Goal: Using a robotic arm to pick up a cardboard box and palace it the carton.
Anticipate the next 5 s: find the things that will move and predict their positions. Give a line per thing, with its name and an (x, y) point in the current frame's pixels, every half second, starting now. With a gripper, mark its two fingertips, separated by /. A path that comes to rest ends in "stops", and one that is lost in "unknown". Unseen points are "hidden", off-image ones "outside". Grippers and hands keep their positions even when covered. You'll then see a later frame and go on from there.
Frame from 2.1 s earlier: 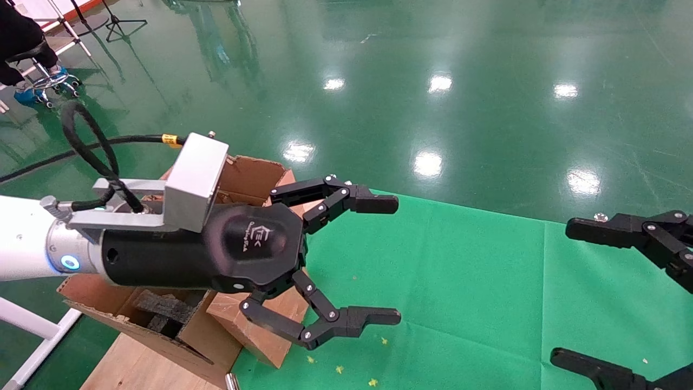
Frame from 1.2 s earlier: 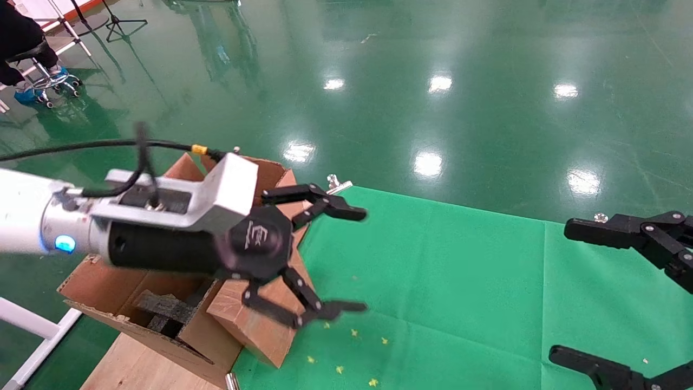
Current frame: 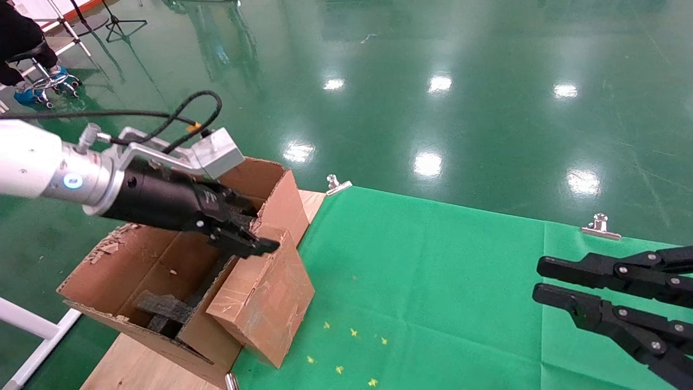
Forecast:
small taped cardboard box: (262, 296) (262, 296) (262, 296) (264, 296) (266, 290) (269, 254) (233, 150) (149, 203) (149, 237) (159, 250) (163, 253)
robot's left gripper: (276, 246)/(260, 208) (276, 274)/(259, 239) (278, 276)/(261, 241) (278, 274)/(262, 241) (279, 270)/(267, 246) (283, 224)/(276, 210) (222, 108)/(211, 96) (156, 167)/(145, 158) (149, 203)/(139, 195) (158, 228)/(149, 222) (159, 231)/(150, 225)
robot's right gripper: (640, 334)/(643, 298) (638, 319)/(639, 311) (639, 318)/(639, 312) (639, 324)/(640, 306) (646, 351)/(650, 286) (664, 383)/(670, 271) outside/(679, 266) stops

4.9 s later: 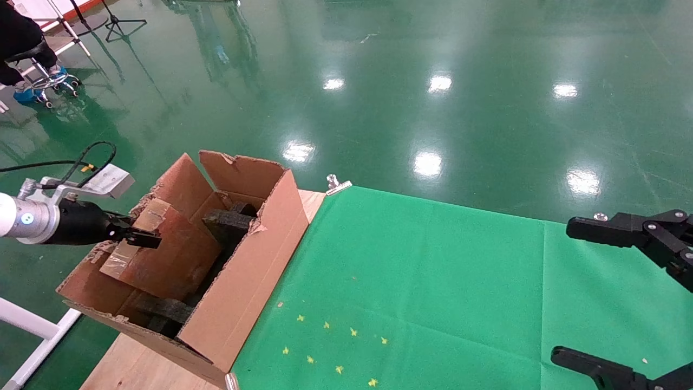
small taped cardboard box: (160, 251) (172, 260) (183, 269) (195, 278) stops
robot's left gripper: (159, 231)/(150, 225) (161, 230)/(148, 221) (199, 187)/(180, 166) (230, 176)/(210, 146) (282, 187)/(266, 151) (331, 209)/(318, 164) (373, 252)/(366, 186) (395, 313)/(396, 216) (396, 314)/(396, 217) (395, 310)/(395, 215) (394, 309)/(394, 214)

